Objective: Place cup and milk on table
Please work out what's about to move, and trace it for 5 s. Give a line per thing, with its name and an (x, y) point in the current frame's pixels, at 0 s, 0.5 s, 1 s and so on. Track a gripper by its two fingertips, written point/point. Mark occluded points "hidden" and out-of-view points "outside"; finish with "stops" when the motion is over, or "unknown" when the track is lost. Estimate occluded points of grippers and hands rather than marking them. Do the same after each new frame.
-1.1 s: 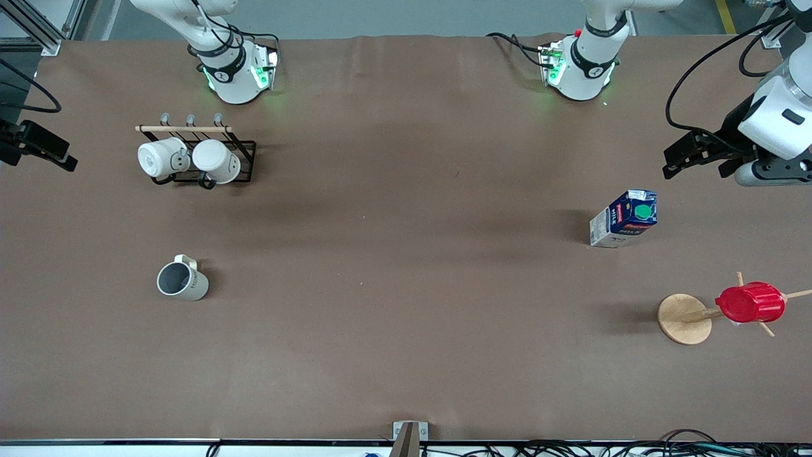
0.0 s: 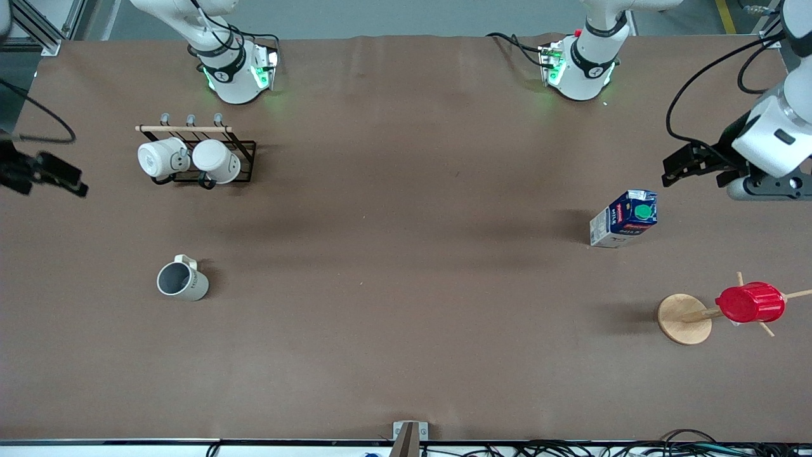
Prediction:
grey mug: (183, 278) (183, 278) (183, 278) (183, 278) (185, 278) (214, 273) (292, 258) (382, 242) (412, 237) stops
blue and white milk carton: (623, 218) (623, 218) (623, 218) (623, 218) (623, 218) (623, 218) (622, 219) (622, 228) (587, 239) (524, 246) (477, 244)
robot's left gripper: (666, 184)/(716, 184) (649, 218)/(693, 217) (648, 223)/(686, 220) (637, 220)/(673, 217) (625, 216)/(660, 213) (616, 217)/(651, 214) (618, 216)/(651, 215) (627, 222)/(646, 221) (608, 242)/(628, 243) (522, 247)/(543, 249) (472, 233)/(492, 235)
robot's right gripper: (34, 192)/(85, 194) (104, 273)/(144, 270) (133, 283)/(169, 278) (147, 285)/(180, 280) (166, 284)/(173, 282) (177, 279)/(178, 278) (274, 261)/(276, 261) (382, 243)/(383, 243) (398, 236)/(399, 236) (388, 237)/(409, 240) (279, 237)/(320, 247)

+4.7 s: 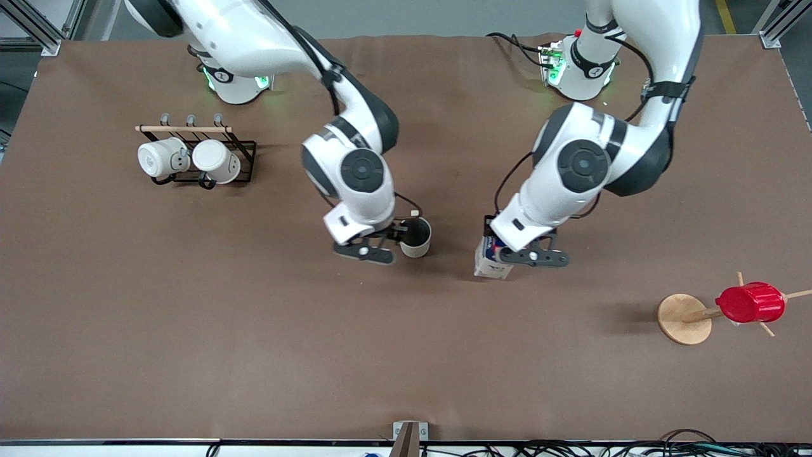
blue and white milk carton: (496, 249) (463, 240) (461, 237) hidden hidden hidden (463, 234) stops
robot's left gripper: (495, 238)/(515, 239) (457, 231)/(476, 233) (453, 233)/(471, 234) (453, 231)/(472, 232) (452, 229)/(471, 229) (446, 228)/(475, 229) (471, 213)/(514, 213) (552, 221)/(599, 218) (619, 195)/(669, 195) (645, 191)/(698, 190) (640, 180)/(693, 180)
robot's right gripper: (362, 234)/(395, 241) (190, 238)/(233, 251) (36, 202)/(88, 213) (35, 187)/(87, 193) (34, 186)/(86, 193) (29, 185)/(81, 191) stops

